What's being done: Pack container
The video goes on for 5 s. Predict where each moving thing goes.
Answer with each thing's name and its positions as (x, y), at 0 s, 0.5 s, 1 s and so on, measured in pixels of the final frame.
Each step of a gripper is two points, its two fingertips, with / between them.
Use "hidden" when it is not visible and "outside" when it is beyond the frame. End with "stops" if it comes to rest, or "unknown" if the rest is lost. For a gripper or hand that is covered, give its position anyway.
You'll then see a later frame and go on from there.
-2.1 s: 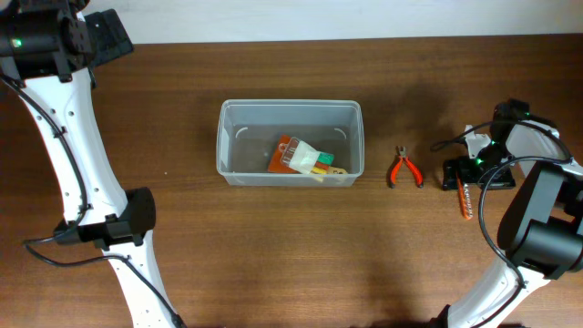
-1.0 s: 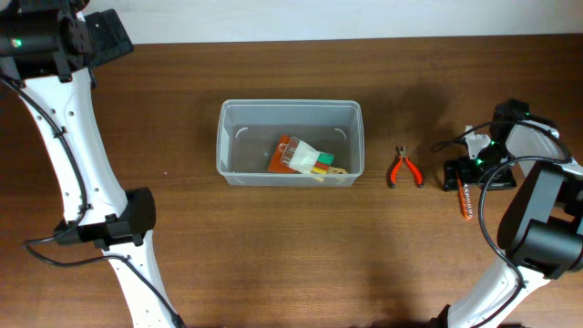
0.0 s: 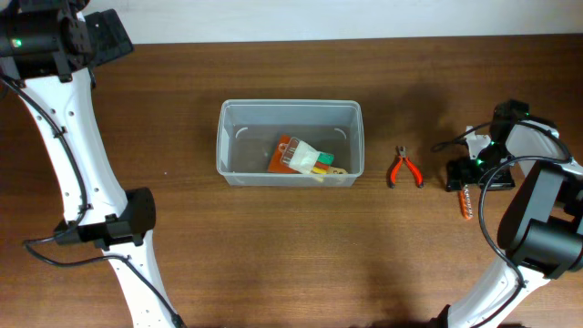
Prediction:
orange socket rail: (465, 193) (465, 193) (465, 193) (466, 193) (466, 193) (466, 193) (468, 191) (472, 165) (439, 119) (375, 122) (353, 128)
robot's right gripper: (449, 190)/(483, 190) (452, 189)/(480, 190) (457, 187)/(475, 188) (459, 187)/(470, 187) (460, 187)/(468, 187) (461, 187)/(467, 187) (463, 185)/(467, 185) (474, 157)/(478, 157) (430, 106)/(435, 105) (355, 119)/(358, 115) (314, 134)/(317, 129)

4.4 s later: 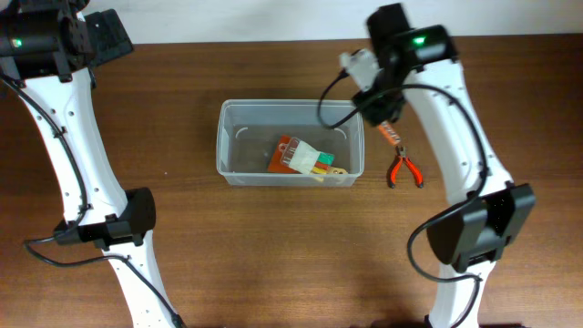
orange socket rail: (379, 120) (357, 127) (335, 134) (314, 140) (316, 139) (329, 136) stops
robot's right gripper: (373, 114)/(377, 110) (317, 134)/(320, 130) (308, 132)/(311, 128) (301, 139)/(306, 131) (302, 143)/(308, 134) (309, 152)/(322, 132) (395, 115)/(438, 90) (415, 143)/(457, 137) (400, 171)/(437, 165) (399, 169)/(437, 163) (410, 170)/(444, 165)

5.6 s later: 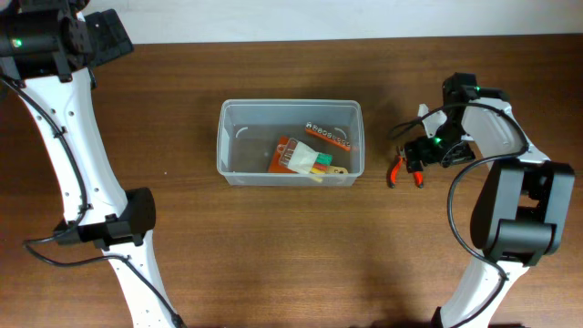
robot's right gripper: (409, 171)/(443, 164) (408, 176)/(438, 170) (409, 175)/(436, 169) (394, 173)/(420, 162) (402, 171)/(419, 165) (404, 171)/(418, 165) (404, 171)/(418, 165) (404, 172)/(418, 166) (406, 171)/(417, 167) (400, 169)/(407, 165) (401, 168)/(406, 166)

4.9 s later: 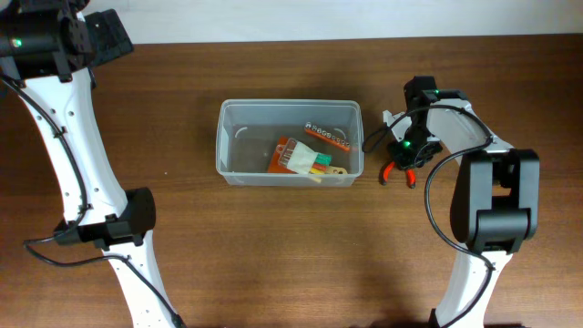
red-handled pliers: (399, 167) (398, 168) (401, 153) (404, 139) (406, 125) (353, 124) (299, 123) (282, 138) (269, 148) (261, 149) (261, 148)
robot's right gripper: (401, 168)/(406, 166) (402, 168)/(405, 166) (402, 169)/(405, 168) (405, 155)/(407, 154) (411, 122)/(413, 121) (357, 103)/(360, 101) (295, 119)/(296, 117) (275, 135)/(277, 133) (268, 136)/(271, 132) (270, 143)/(276, 135) (339, 117)/(380, 94)

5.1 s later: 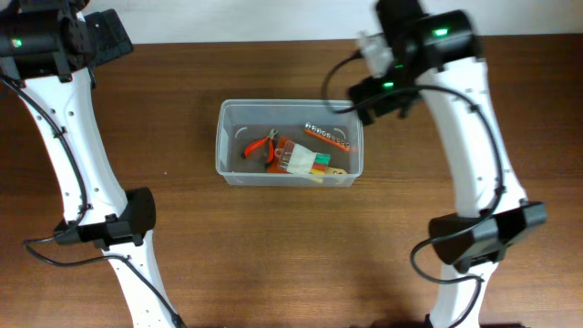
robot's right gripper: (363, 116)/(407, 98) (437, 110)/(498, 102) (481, 186)/(557, 179) (468, 248)/(539, 240) (466, 246)/(536, 237) (464, 225)/(537, 215) (425, 191)/(483, 180) (419, 196)/(476, 184) (417, 193)/(472, 184) (405, 204)/(454, 195) (405, 204)/(454, 195)

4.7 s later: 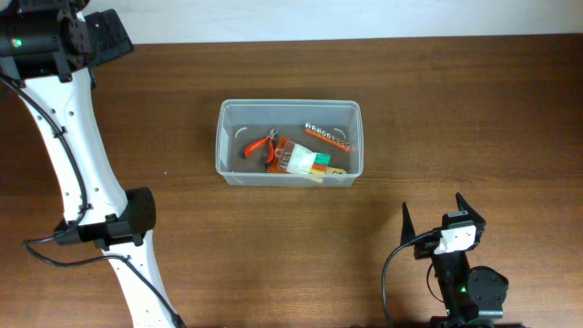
robot's left gripper: (62, 61)/(115, 40) (62, 61)/(115, 40) (62, 61)/(115, 40) (62, 61)/(115, 40) (113, 43)/(171, 30) (92, 89)/(162, 76) (63, 169)/(132, 148) (110, 186)/(163, 171) (103, 215)/(151, 196) (119, 215)/(164, 199) (141, 213)/(187, 205)

